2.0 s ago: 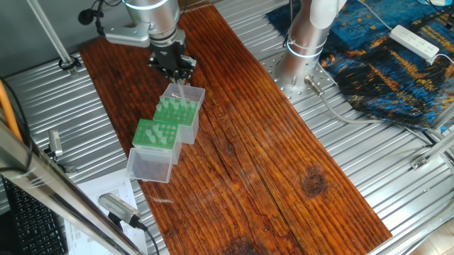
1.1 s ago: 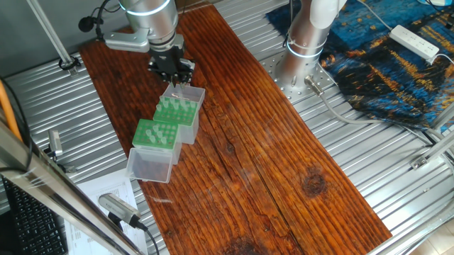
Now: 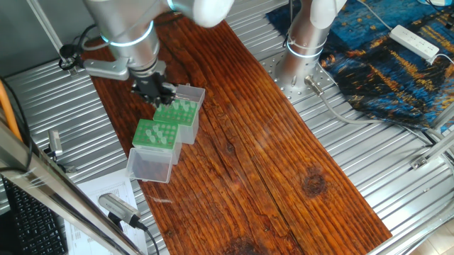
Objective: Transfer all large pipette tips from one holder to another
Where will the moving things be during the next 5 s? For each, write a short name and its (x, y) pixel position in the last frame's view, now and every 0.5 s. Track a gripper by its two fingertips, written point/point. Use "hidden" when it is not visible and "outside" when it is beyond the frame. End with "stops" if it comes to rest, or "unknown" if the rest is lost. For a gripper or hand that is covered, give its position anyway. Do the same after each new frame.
clear large pipette tip: (160, 136) (160, 136) (160, 136) (160, 136) (160, 136) (160, 136) (160, 136) (160, 136) (158, 134) (155, 131) (151, 129)
gripper: (166, 106)/(159, 105) (162, 118)/(156, 117) (160, 124)/(154, 123) (159, 126)/(153, 125) (160, 127)/(153, 126) (159, 129)/(153, 128) (158, 129)/(152, 128) (156, 129)/(152, 129) (156, 126)/(153, 126) (152, 122)/(149, 121) (144, 118)/(141, 118)

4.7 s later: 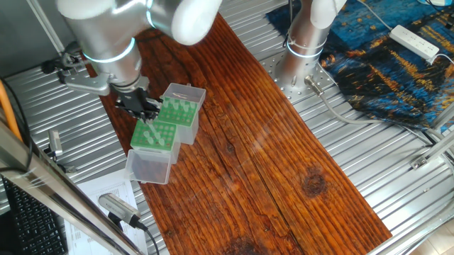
clear large pipette tip: (154, 130) (149, 127) (144, 118) (145, 110) (160, 100) (166, 100) (171, 100) (176, 100) (178, 101) (181, 101) (183, 102)
gripper: (148, 121)/(146, 120) (141, 115)/(138, 115) (137, 106)/(134, 106) (141, 98)/(138, 98) (154, 88)/(151, 87) (163, 86)/(160, 85) (171, 87)/(168, 86) (174, 89)/(171, 89) (174, 90)/(171, 90) (180, 89)/(177, 89) (180, 91)/(177, 90)

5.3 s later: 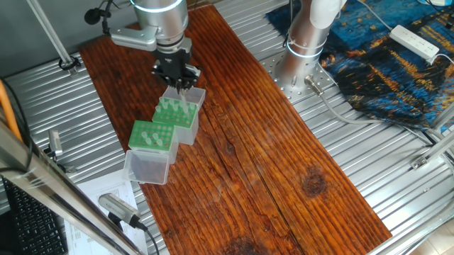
clear large pipette tip: (184, 102) (187, 103) (190, 120) stops
gripper: (183, 92)/(180, 91) (184, 93)/(181, 92) (186, 94)/(179, 92) (183, 96)/(176, 95) (169, 105)/(162, 104) (167, 119)/(160, 117) (161, 128)/(155, 126) (157, 133)/(152, 131) (158, 134)/(153, 132) stops

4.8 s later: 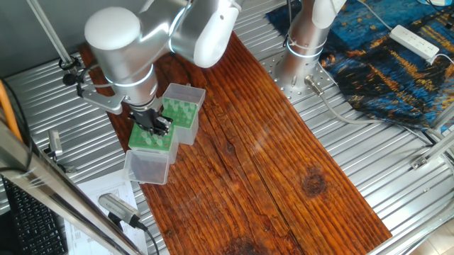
clear large pipette tip: (160, 143) (160, 142) (160, 142) (160, 141) (157, 136) (154, 131) (150, 126) (151, 120) (159, 111) (167, 103) (170, 101)
gripper: (159, 136)/(154, 134) (159, 136)/(154, 134) (158, 136)/(155, 135) (157, 131)/(155, 130) (155, 125)/(152, 124) (146, 119)/(143, 118) (142, 113)/(139, 112) (144, 107)/(141, 106) (150, 94)/(147, 94) (163, 89)/(160, 89) (168, 88)/(165, 88)

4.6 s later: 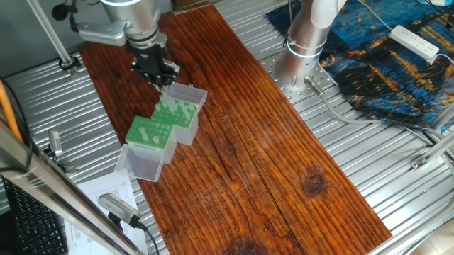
clear large pipette tip: (169, 101) (171, 101) (173, 101) (173, 101) (172, 101) (180, 118) stops
gripper: (165, 89)/(162, 88) (168, 88)/(165, 87) (168, 88)/(165, 88) (168, 89)/(166, 88) (168, 89)/(165, 88) (169, 90)/(163, 89) (159, 106)/(152, 104) (152, 118)/(146, 116) (152, 131)/(145, 129) (152, 137)/(146, 135) (158, 136)/(151, 134)

